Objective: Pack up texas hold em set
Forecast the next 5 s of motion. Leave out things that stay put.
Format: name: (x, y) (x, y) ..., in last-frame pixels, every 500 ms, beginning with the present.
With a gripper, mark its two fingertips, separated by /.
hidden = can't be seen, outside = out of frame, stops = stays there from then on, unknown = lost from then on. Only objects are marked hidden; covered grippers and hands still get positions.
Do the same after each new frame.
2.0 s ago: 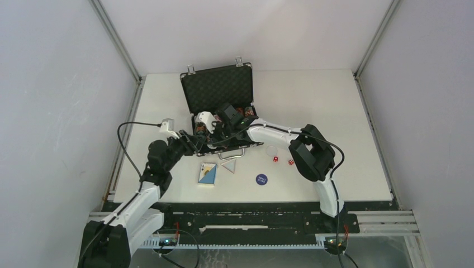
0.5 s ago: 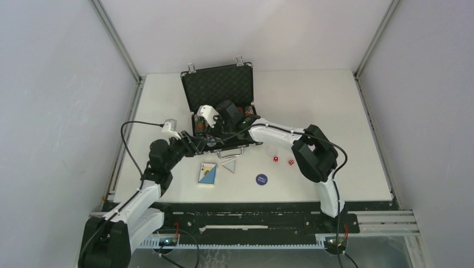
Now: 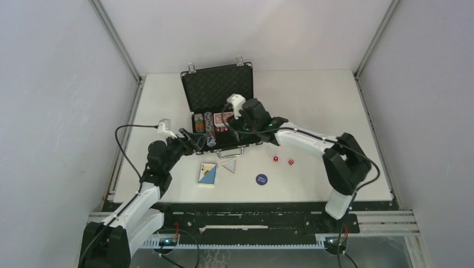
robot's left gripper: (196, 137)/(206, 134) (192, 138)/(204, 133) (194, 143)/(206, 137) (182, 150)/(195, 141) (183, 151)/(197, 143) stops
robot's right gripper: (231, 133)/(239, 126) (258, 145)/(268, 140) (258, 154)/(272, 149) (238, 159)/(252, 155) (274, 154)/(285, 154) (272, 156)/(282, 156) (273, 156)/(280, 157) (275, 157)/(279, 157) (274, 155)/(277, 155) (250, 133)/(254, 133) (230, 126)/(233, 125)

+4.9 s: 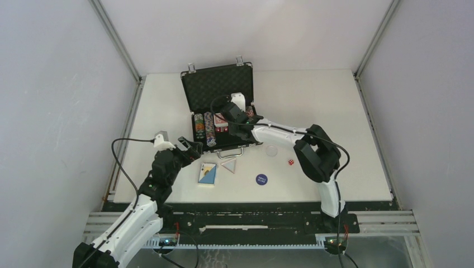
robot's right gripper: (233, 127)/(236, 126) (232, 128)/(235, 127) (234, 125)/(237, 124) (234, 124)/(237, 124) (229, 125)/(238, 123) (230, 125)/(231, 125) (221, 124)/(221, 124) (226, 132)/(226, 132) (225, 133)/(225, 133) (218, 127)/(218, 127) (219, 130)/(219, 130)

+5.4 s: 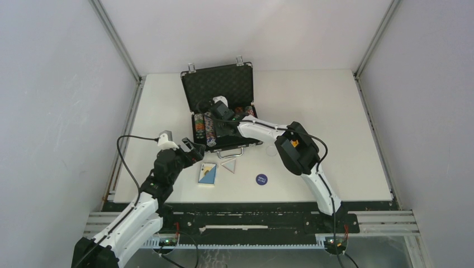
robot's right gripper: (220, 130)/(220, 130) (232, 126)/(241, 124) (275, 149)/(287, 149) (289, 158)/(298, 160) (288, 160)/(296, 161) (288, 159)/(293, 160) (285, 154)/(289, 154) (246, 130)/(251, 129) (230, 130)/(234, 129) (229, 125)/(232, 124) (228, 126)/(232, 125)

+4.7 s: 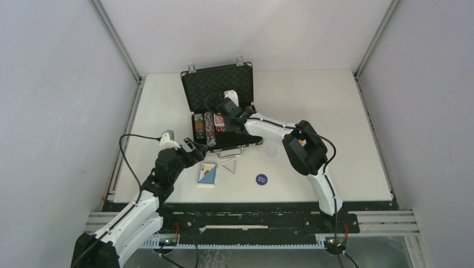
blue card deck: (207, 174) (207, 174) (207, 174) (207, 174) hidden hidden hidden hidden hidden (222, 174) hidden
robot's left gripper: (191, 152)/(206, 146) (191, 152)/(206, 146) (191, 152)/(206, 146) (192, 152)/(206, 145) (177, 164)/(190, 151) (171, 170)/(181, 153) (174, 170)/(184, 154) (185, 161)/(195, 149) (205, 156)/(215, 152) (221, 164)/(228, 164) (226, 168)/(232, 169)
robot's right gripper: (229, 125)/(233, 124) (228, 126)/(232, 125) (226, 127)/(236, 124) (229, 132)/(243, 129) (203, 169)/(223, 162) (200, 175)/(220, 169) (206, 174)/(221, 171) (224, 174)/(237, 167) (227, 182)/(237, 170) stops

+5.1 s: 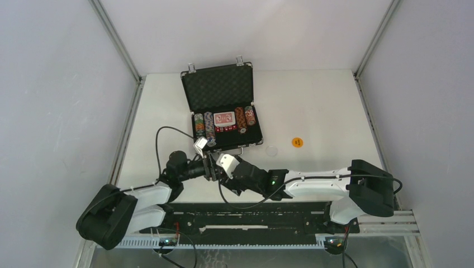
blue card deck: hidden hidden (231, 156) (222, 144) (221, 135) (226, 133) (228, 133) stops
robot's left gripper: (230, 170)/(234, 171) (232, 169)/(233, 169) (228, 156)/(229, 156) (214, 143)/(217, 141) (216, 132)/(219, 131) (221, 131)/(224, 129) (225, 131)/(227, 130) (224, 133)/(229, 130) (213, 132)/(225, 129) (213, 133)/(225, 130) (206, 130)/(224, 127)
robot's right gripper: (229, 182)/(236, 168) (230, 181)/(238, 167) (238, 171)/(251, 155) (247, 165)/(262, 151) (247, 169)/(262, 156) (248, 169)/(263, 156) (248, 169)/(263, 156) (248, 170)/(263, 157) (248, 171)/(263, 158) (248, 171)/(263, 158) (259, 159)/(275, 153)

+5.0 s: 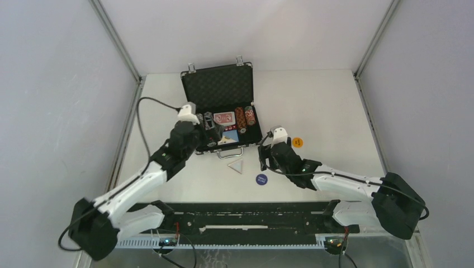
robot's left gripper: (204, 130)/(223, 127) (184, 148)/(203, 141) (183, 150)/(201, 142) (184, 149)/(201, 141) (185, 150)/(202, 141) (186, 149)/(203, 141) (187, 149)/(204, 141) (188, 150)/(205, 142) stops
robot's right gripper: (259, 159)/(276, 153) (230, 171)/(247, 160) (224, 167)/(241, 160) (227, 168)/(245, 163) (226, 165)/(243, 162) (229, 164)/(242, 162) (227, 164)/(242, 161) (233, 164)/(239, 163) (239, 165)/(245, 165) (247, 161)/(249, 161) (250, 158)/(255, 157)

